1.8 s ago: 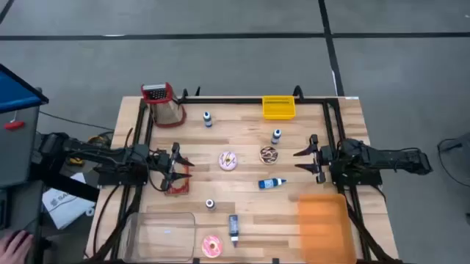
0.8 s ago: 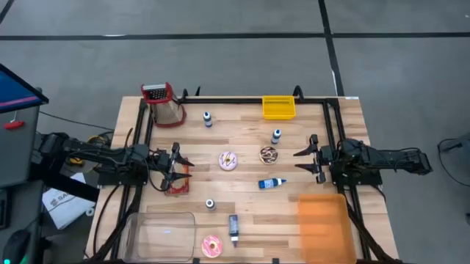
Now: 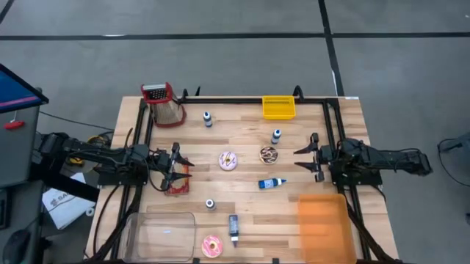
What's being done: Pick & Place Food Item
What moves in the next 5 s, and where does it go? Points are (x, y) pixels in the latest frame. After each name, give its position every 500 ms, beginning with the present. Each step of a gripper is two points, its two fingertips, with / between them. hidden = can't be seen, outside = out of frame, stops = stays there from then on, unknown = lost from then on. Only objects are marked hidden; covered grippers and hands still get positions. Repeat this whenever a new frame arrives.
robot's left gripper: (195, 166)/(192, 176) (190, 160)/(186, 168) (186, 170)/(181, 180) (182, 155)/(178, 166) (213, 146)/(216, 157) (190, 133)/(196, 142) (189, 140)/(194, 150) (186, 148)/(189, 159) (179, 136)/(184, 145) (189, 151)/(192, 160) (173, 156)/(176, 163)
robot's right gripper: (294, 162)/(293, 153) (300, 157)/(297, 150) (316, 179)/(308, 171) (315, 170)/(308, 162) (308, 167)/(303, 158) (285, 162)/(287, 153) (287, 157)/(291, 149) (278, 167)/(281, 161) (274, 180)/(275, 172) (281, 184)/(280, 176) (281, 186)/(280, 177)

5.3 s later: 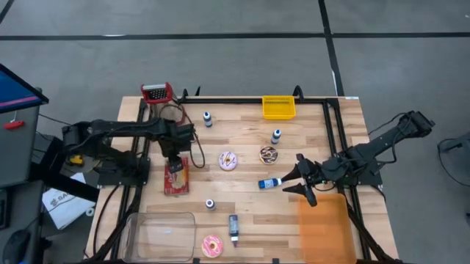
red snack packet: (176, 176) (176, 176) (177, 176) (177, 175) (177, 175) (177, 175) (178, 173) (181, 173) (186, 176) (196, 171) (207, 169)
robot's left gripper: (174, 158)/(176, 165) (178, 155)/(179, 162) (180, 153)/(182, 160) (181, 156)/(182, 157) (184, 153)/(184, 153) (180, 151)/(182, 159) (181, 154)/(182, 158) (187, 158)/(187, 158) (193, 161)/(193, 161) (201, 157)/(201, 157) (206, 161)/(206, 161)
robot's right gripper: (283, 190)/(281, 181) (284, 193)/(282, 184) (285, 196)/(283, 187) (286, 196)/(284, 186) (286, 195)/(284, 186) (285, 195)/(284, 186) (286, 195)/(284, 186) (283, 198)/(281, 188) (280, 195)/(279, 186) (276, 192)/(275, 183) (268, 190)/(267, 180)

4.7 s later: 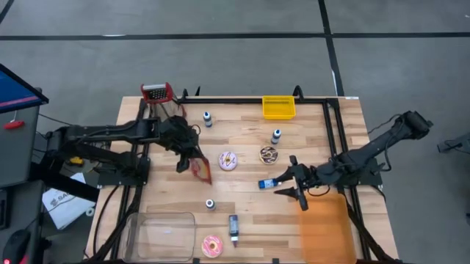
red snack packet: (201, 168) (212, 170) (223, 173) (234, 177) (237, 172) (241, 170) (242, 168) (239, 169) (238, 169) (244, 172) (269, 180)
robot's left gripper: (203, 157)/(203, 157) (208, 162)/(208, 162) (224, 165)/(224, 165) (234, 167)/(234, 167) (236, 163)/(236, 163) (239, 163)/(239, 163) (239, 163)/(239, 163) (239, 164)/(239, 164) (239, 164)/(238, 167) (231, 141)/(232, 159) (214, 140)/(217, 156)
robot's right gripper: (274, 192)/(272, 183) (262, 188)/(261, 177) (248, 178)/(246, 164) (238, 175)/(236, 161) (235, 175)/(234, 161) (236, 170)/(236, 157) (236, 167)/(237, 156) (237, 164)/(237, 162) (237, 165)/(237, 165) (240, 168)/(240, 168) (268, 175)/(268, 175)

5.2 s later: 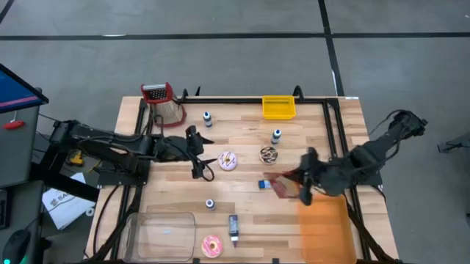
red snack packet: (283, 185) (315, 201) (317, 217) (319, 232) stops
robot's left gripper: (215, 142)/(218, 158) (197, 161)/(194, 182) (191, 168)/(188, 189) (193, 176)/(188, 197) (187, 189)/(180, 210) (188, 190)/(181, 211) (188, 217)/(177, 235) (200, 206)/(192, 226) (199, 168)/(201, 184) (207, 188)/(205, 202) (209, 198)/(205, 211)
robot's right gripper: (286, 175)/(286, 175) (316, 188)/(316, 188) (318, 207)/(318, 207) (318, 218)/(318, 218) (320, 218)/(322, 216) (317, 208)/(324, 201) (303, 208)/(308, 200) (298, 210)/(302, 200) stops

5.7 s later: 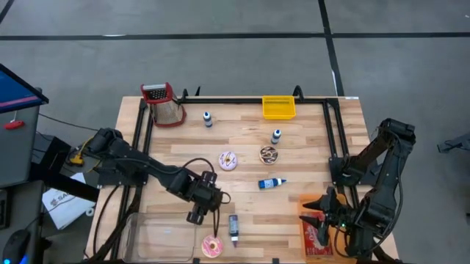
small dark bottle with white cap: hidden hidden hidden hidden hidden hidden hidden (167, 208) (159, 226) (156, 234) (153, 236)
robot's left gripper: (214, 196)/(210, 206) (213, 195)/(208, 209) (213, 197)/(209, 209) (212, 198)/(209, 208) (211, 199)/(209, 206) (213, 195)/(211, 200) (185, 182)/(184, 188) (164, 198)/(164, 205) (154, 218)/(155, 224) (152, 228)/(153, 234) (148, 231)/(150, 237)

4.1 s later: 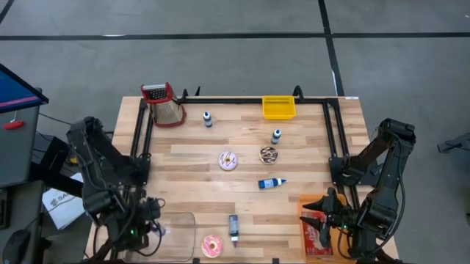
robot's left gripper: (154, 221)/(154, 228) (152, 229)/(153, 235) (147, 232)/(149, 238) (141, 234)/(144, 239) (144, 233)/(146, 238) (144, 231)/(146, 236) (147, 224)/(150, 230) (146, 224)/(149, 229) (147, 224)/(151, 230) (147, 221)/(151, 230) (168, 210)/(170, 221)

